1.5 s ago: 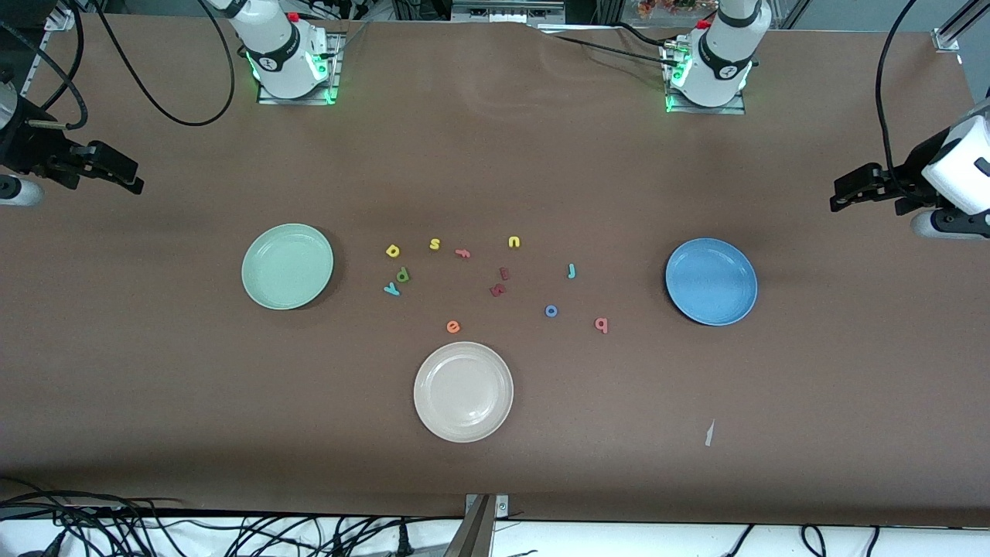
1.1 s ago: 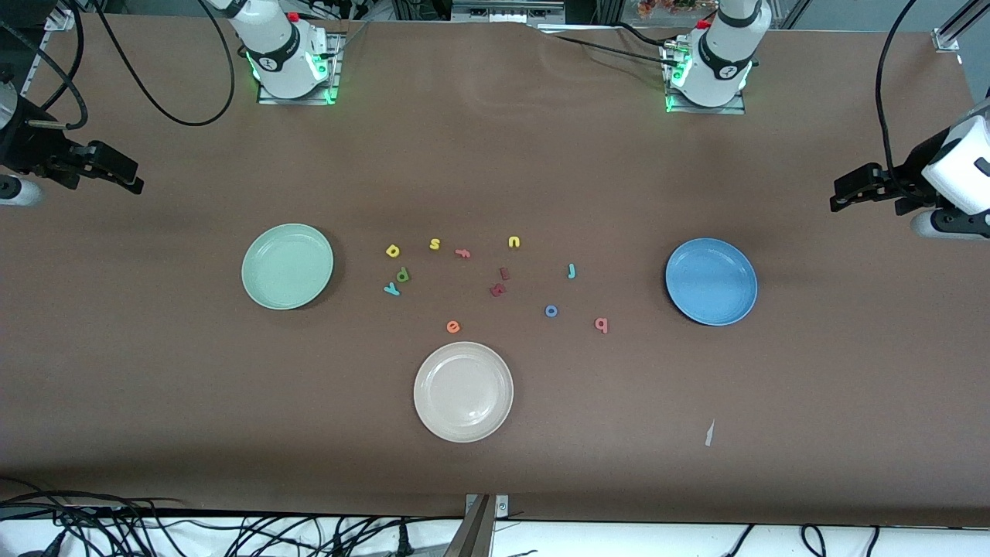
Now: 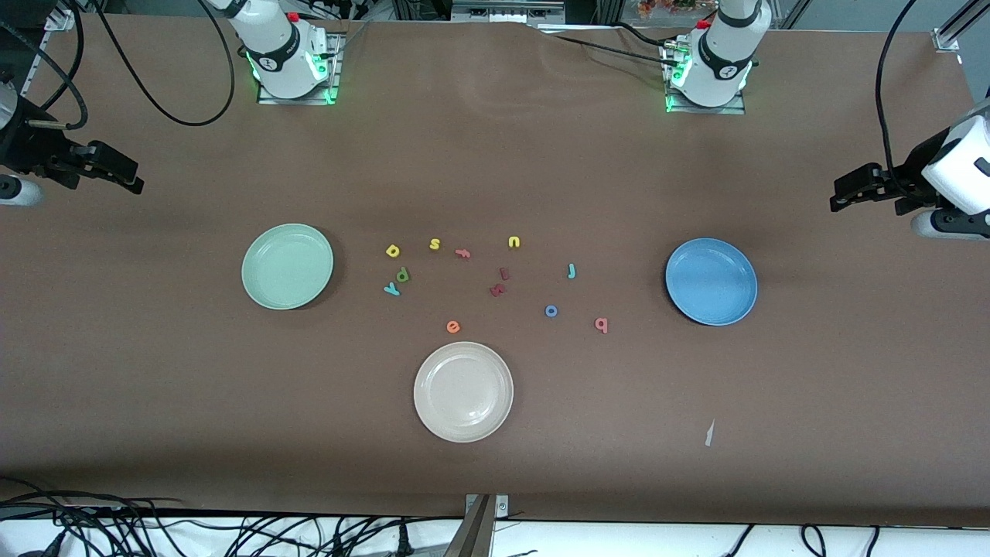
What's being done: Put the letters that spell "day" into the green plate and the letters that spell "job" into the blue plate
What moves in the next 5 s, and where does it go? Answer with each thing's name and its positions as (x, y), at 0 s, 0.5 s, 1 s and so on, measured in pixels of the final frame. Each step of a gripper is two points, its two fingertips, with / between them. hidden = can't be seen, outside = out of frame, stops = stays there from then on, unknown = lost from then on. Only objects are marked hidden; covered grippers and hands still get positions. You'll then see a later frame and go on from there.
robot's left gripper: (833, 206)/(893, 209) (832, 206)/(893, 209) (830, 208)/(890, 211) (754, 257)/(806, 265) (643, 304)/(689, 314) (603, 321)/(645, 325) (591, 320)/(631, 327) (581, 311)/(618, 320) (592, 315)/(615, 321) (595, 319)/(613, 322) (599, 322)/(611, 323)
robot's right gripper: (81, 185)/(140, 189) (108, 186)/(167, 187) (176, 219)/(229, 217) (285, 237)/(330, 253) (347, 258)/(383, 281) (380, 270)/(408, 296) (384, 272)/(409, 298) (388, 277)/(406, 297) (387, 280)/(403, 297) (377, 288)/(387, 298) (289, 267)/(302, 276)

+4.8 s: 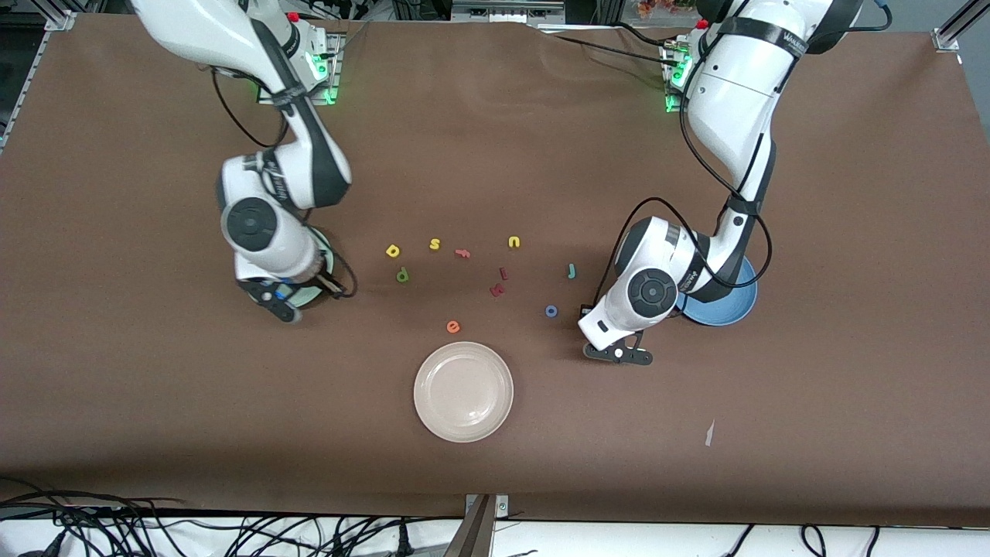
robot's left gripper: (598, 320)/(610, 322) (617, 322)/(629, 324) (680, 294)/(692, 297) (689, 277)/(707, 283) (644, 278)/(686, 283) (576, 280)/(618, 281) (560, 278)/(593, 278) (564, 275)/(582, 275) (574, 276)/(580, 276) (662, 285)/(669, 286) (695, 279)/(708, 286)
robot's right gripper: (322, 279)/(334, 289) (276, 253)/(289, 260) (267, 248)/(294, 263) (307, 255)/(341, 275) (371, 265)/(409, 272) (391, 273)/(422, 277) (399, 275)/(412, 277) (373, 284)/(385, 286) (284, 266)/(297, 268) (289, 258)/(301, 260) (282, 259)/(320, 264)

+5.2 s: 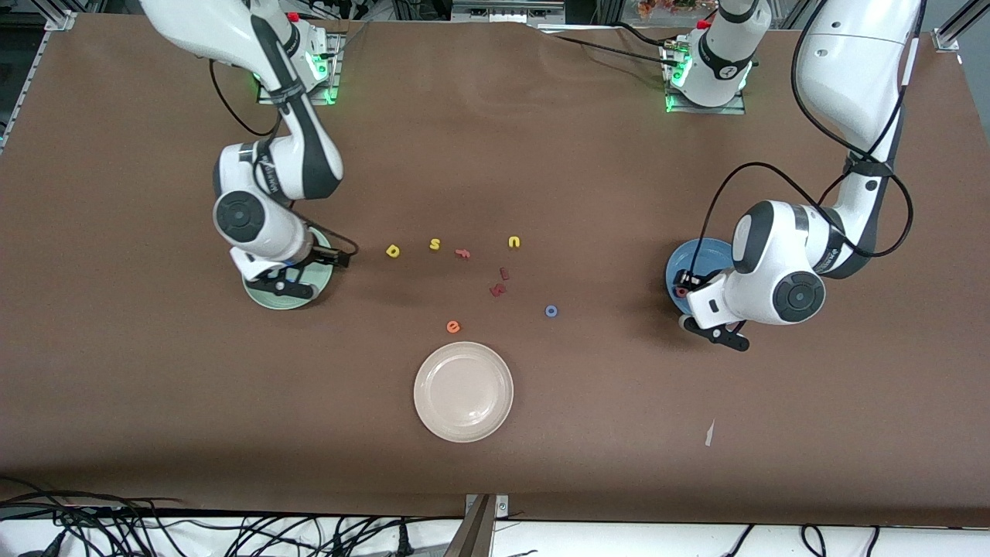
yellow letter d: (393, 251) hidden hidden hidden hidden hidden hidden hidden (277, 272) stops
blue letter o: (551, 311) hidden hidden hidden hidden hidden hidden hidden (710, 303) stops
robot's left gripper: (680, 283)/(705, 293) (589, 299)/(631, 303) (533, 315)/(572, 307) (537, 314)/(566, 308) (540, 312)/(559, 308) (550, 312)/(562, 309) (649, 305)/(662, 307) (709, 290)/(727, 299) (734, 287)/(779, 300) (799, 269)/(851, 273) (859, 253)/(917, 255)
robot's right gripper: (300, 255)/(340, 263) (367, 247)/(400, 259) (368, 248)/(393, 261) (377, 246)/(400, 260) (385, 251)/(395, 256) (385, 256)/(394, 261) (318, 266)/(329, 270) (284, 266)/(296, 269) (260, 265)/(278, 268) (246, 263)/(287, 269) (212, 252)/(261, 254)

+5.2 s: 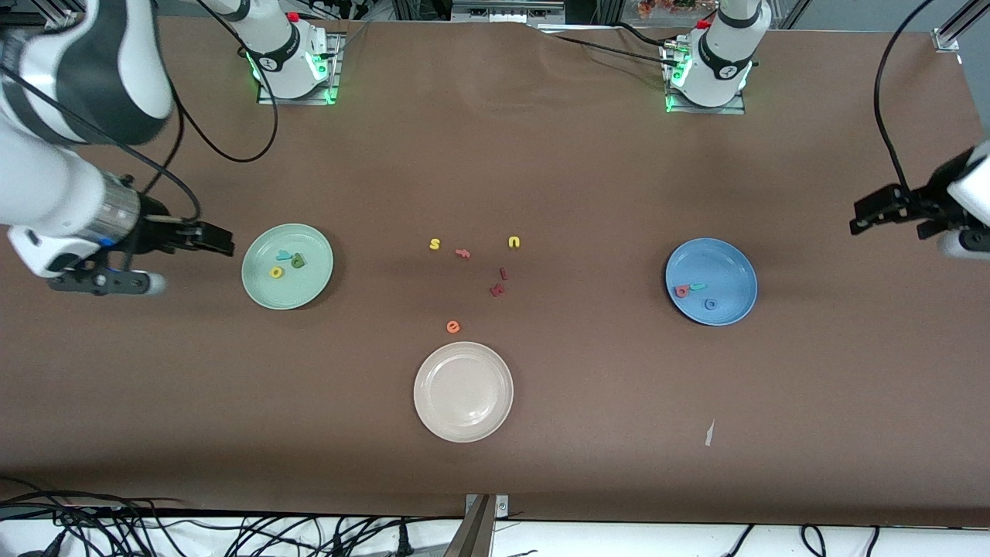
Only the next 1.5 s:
robot's right gripper: (173, 247)/(227, 249) (119, 223)/(180, 225) (106, 203)/(164, 205) (96, 188)/(154, 191)

